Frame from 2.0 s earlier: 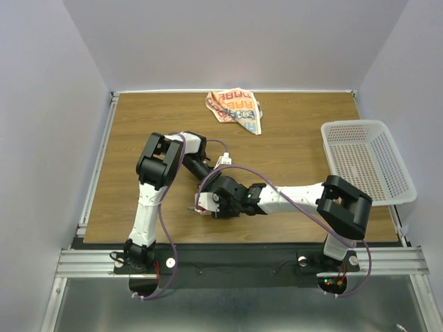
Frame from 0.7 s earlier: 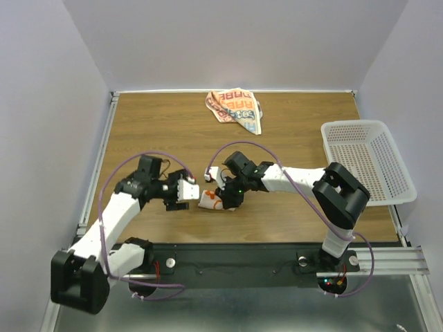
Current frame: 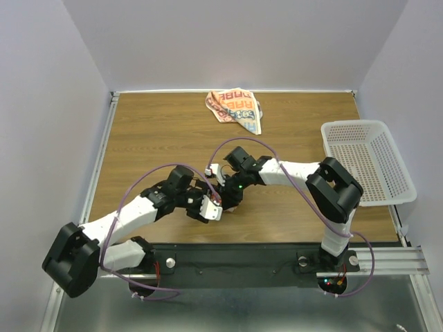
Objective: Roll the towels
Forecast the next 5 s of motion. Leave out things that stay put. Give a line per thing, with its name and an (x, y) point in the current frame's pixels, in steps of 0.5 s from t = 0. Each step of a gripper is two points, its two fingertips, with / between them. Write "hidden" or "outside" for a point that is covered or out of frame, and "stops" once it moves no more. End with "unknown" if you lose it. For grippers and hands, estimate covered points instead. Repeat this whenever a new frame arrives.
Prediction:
white and orange rolled towel: (219, 201) (220, 201) (220, 201) (221, 198) (222, 197) (221, 197) (221, 198) (221, 198) (221, 199) (232, 196) (280, 186)
robot's left gripper: (213, 190)/(209, 209) (214, 198)/(212, 206) (216, 198)/(214, 206) (217, 195)/(216, 201) (217, 194)/(217, 199) (217, 194)/(216, 198) (217, 194)/(216, 198) (217, 195)/(216, 198) (212, 189)/(211, 196) (193, 166)/(195, 179) (194, 152)/(198, 166)
robot's right gripper: (222, 209)/(223, 206) (223, 210)/(224, 206) (241, 195)/(247, 182) (255, 178)/(264, 161) (235, 200)/(237, 179) (224, 206)/(225, 186) (224, 207)/(224, 188) (223, 203)/(223, 191) (226, 202)/(226, 193) (238, 200)/(240, 191) (264, 154)/(271, 151)

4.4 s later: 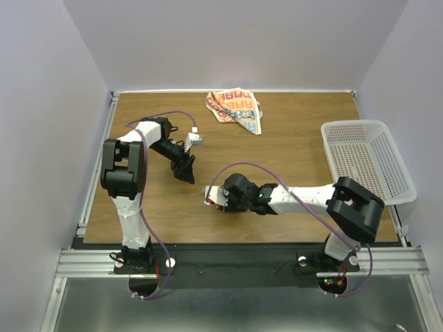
white and orange rolled towel: (223, 198) (270, 188) (317, 178) (365, 167) (362, 183) (364, 190) (365, 191) (365, 190) (365, 189) (365, 189) hidden
robot's left gripper: (194, 171)/(195, 183) (194, 152)/(198, 166) (196, 150)/(200, 165) (197, 156)/(201, 170) (197, 157)/(201, 171) (197, 157)/(201, 172) (197, 160)/(201, 174) (198, 162)/(200, 176) (199, 165)/(200, 178) (198, 159)/(201, 173) (171, 135)/(186, 144)
robot's right gripper: (234, 203)/(235, 195) (256, 166)/(263, 161) (323, 134)/(331, 137) (365, 163)/(370, 170) (361, 189)/(365, 196) (367, 190)/(370, 196) (365, 192)/(372, 202) (360, 185)/(373, 203) (364, 176)/(376, 197) (336, 141)/(356, 157) (281, 130)/(304, 128)

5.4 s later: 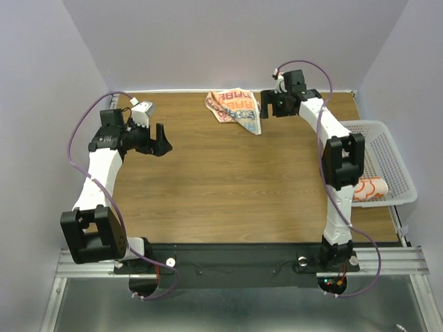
RABBIT print towel: (236, 109) (236, 109) (236, 109) (235, 103) (234, 93) (233, 82) (199, 122) (203, 171) (210, 173) stops
robot's left gripper: (154, 142)/(171, 147) (150, 136)/(169, 142) (151, 133)/(169, 138) (157, 135)/(175, 140) (181, 140)/(196, 148) (155, 120)/(173, 124) (136, 109)/(156, 115) (137, 139)/(156, 146) (138, 158)/(148, 161) (137, 162)/(150, 164) (147, 157)/(155, 159)
robot's right gripper: (260, 116)/(278, 114) (253, 127)/(262, 127) (244, 117)/(244, 117) (252, 50)/(252, 50) (266, 41)/(266, 41) (219, 28)/(219, 28) (223, 51)/(223, 51) (266, 178)/(269, 175) (268, 146)/(276, 139) (258, 151)/(267, 146) (254, 159)/(263, 154)

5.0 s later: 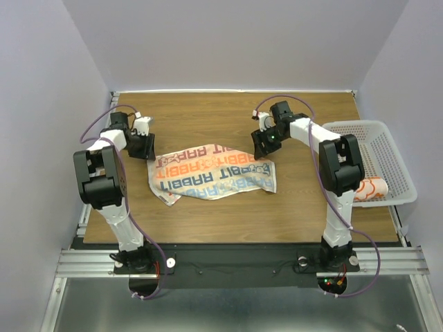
RABBIT print towel: (210, 173) (210, 175) (210, 177) (211, 177) (213, 177) (213, 177) (213, 176) (215, 163) (221, 150) (220, 163) (218, 172)
robot's left gripper: (147, 157)/(155, 159) (155, 148)/(155, 148) (157, 148)/(157, 148) (158, 159)/(158, 159) (157, 156)/(157, 156) (157, 156)/(157, 156) (157, 156)/(157, 156) (155, 140)/(155, 140) (150, 131)/(150, 131) (152, 140)/(152, 140) (160, 143)/(160, 143)
robot's right gripper: (254, 159)/(263, 154) (257, 147)/(257, 147) (255, 185)/(256, 184) (254, 163)/(259, 154) (252, 172)/(256, 167) (252, 176)/(257, 171) (250, 171)/(250, 171) (267, 133)/(267, 133) (285, 112)/(285, 112) (294, 128)/(294, 128) (280, 152)/(280, 152)

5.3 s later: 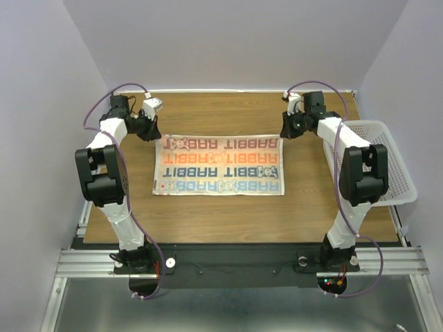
RABBIT print towel: (219, 165) (220, 168) (220, 174) stops
robot's left gripper: (161, 135)/(161, 135) (160, 147)/(160, 147) (160, 168)/(160, 168) (158, 168)/(160, 173) (156, 171)/(159, 178) (156, 164)/(160, 170) (153, 172)/(159, 176) (154, 182)/(159, 183) (155, 182)/(160, 183) stops
robot's right gripper: (281, 134)/(281, 134) (286, 145)/(286, 145) (285, 163)/(285, 163) (284, 171)/(286, 168) (284, 168)/(288, 163) (279, 170)/(283, 167) (281, 175)/(288, 172) (279, 184)/(283, 184) stops

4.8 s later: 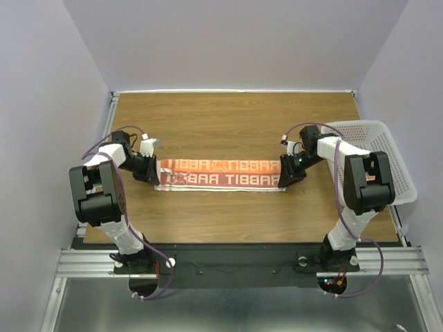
robot's left gripper: (159, 183)/(159, 183) (159, 182)/(160, 182) (160, 181)/(160, 181) (154, 182)/(154, 182) (154, 187)/(154, 187) (154, 188)/(155, 188) (149, 160)/(153, 161) (171, 168)/(172, 169) (172, 165)/(173, 166) (201, 129)/(205, 131) (181, 117)/(193, 121)
robot's right gripper: (278, 186)/(281, 186) (280, 184)/(284, 184) (279, 187)/(284, 187) (280, 187)/(284, 187) (280, 187)/(284, 187) (280, 187)/(284, 187) (280, 189)/(283, 189) (278, 156)/(281, 156) (268, 178)/(270, 177) (245, 202)/(247, 202) (241, 186)/(243, 184)

